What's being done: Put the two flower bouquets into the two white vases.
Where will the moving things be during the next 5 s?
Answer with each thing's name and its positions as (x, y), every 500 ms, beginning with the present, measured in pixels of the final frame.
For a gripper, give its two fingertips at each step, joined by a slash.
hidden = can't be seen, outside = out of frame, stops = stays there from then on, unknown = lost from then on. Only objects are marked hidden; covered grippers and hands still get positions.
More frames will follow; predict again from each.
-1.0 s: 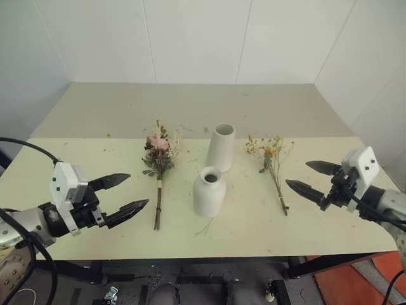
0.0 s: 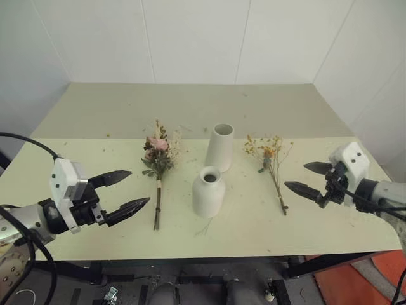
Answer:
yellow dried flower bouquet: (270, 165) (270, 165) (270, 165) (268, 116) (266, 58) (238, 41) (226, 66) (221, 105) stops
pink rose bouquet: (157, 165) (157, 165) (157, 165) (157, 165) (157, 165) (157, 165) (157, 165) (157, 165) (157, 164) (151, 156) (141, 135)
left gripper: (132, 172)/(150, 198) (136, 170)/(153, 197) (140, 168)/(155, 197) (136, 160)/(153, 188) (131, 150)/(151, 177) (129, 150)/(149, 176) (127, 149)/(148, 176) (128, 155)/(149, 177) (137, 176)/(156, 187) (148, 185)/(153, 188) (135, 164)/(138, 166)
right gripper: (303, 165)/(284, 183) (289, 160)/(276, 181) (277, 154)/(270, 182) (267, 129)/(263, 144) (255, 97)/(252, 99) (229, 74)/(225, 76) (222, 93)/(215, 97) (239, 115)/(221, 126) (260, 123)/(243, 143) (258, 125)/(243, 151) (259, 132)/(246, 158)

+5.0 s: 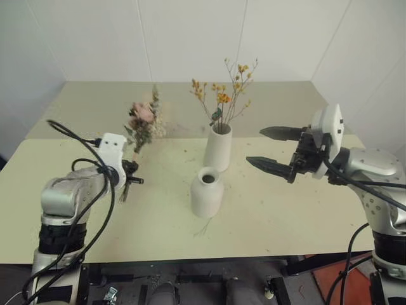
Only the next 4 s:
yellow dried flower bouquet: (221, 105) (231, 107) stops
pink rose bouquet: (141, 135) (151, 43) (214, 48) (232, 62) (240, 73) (238, 109) (233, 106) stops
left gripper: (135, 164)/(138, 166) (160, 91)/(165, 94) (214, 105)/(218, 109) (228, 122)/(233, 126) (227, 133)/(232, 136) (213, 144)/(226, 156) (138, 166)/(155, 186) (108, 174)/(126, 200) (114, 177)/(130, 204)
right gripper: (259, 132)/(246, 158) (266, 162)/(261, 189) (273, 165)/(268, 191) (274, 165)/(268, 192) (275, 166)/(268, 193) (275, 168)/(268, 194) (275, 166)/(268, 192) (284, 170)/(277, 194) (286, 173)/(280, 198)

